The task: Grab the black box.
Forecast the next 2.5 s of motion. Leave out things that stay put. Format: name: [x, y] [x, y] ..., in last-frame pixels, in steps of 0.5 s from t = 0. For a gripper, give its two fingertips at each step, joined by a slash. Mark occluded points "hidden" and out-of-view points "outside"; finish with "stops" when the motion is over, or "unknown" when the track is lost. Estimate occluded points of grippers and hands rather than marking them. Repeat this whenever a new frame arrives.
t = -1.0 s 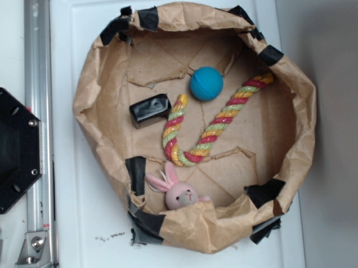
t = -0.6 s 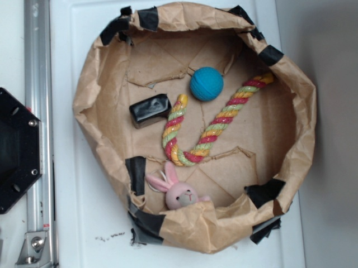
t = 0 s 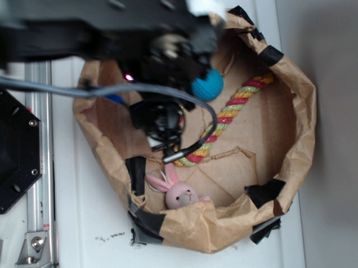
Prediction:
robot's right gripper: [141, 75]/[163, 126] [136, 113]/[146, 162] [138, 101]/[150, 149] [113, 85]/[130, 132] [117, 80]/[135, 125] [151, 85]/[164, 127]

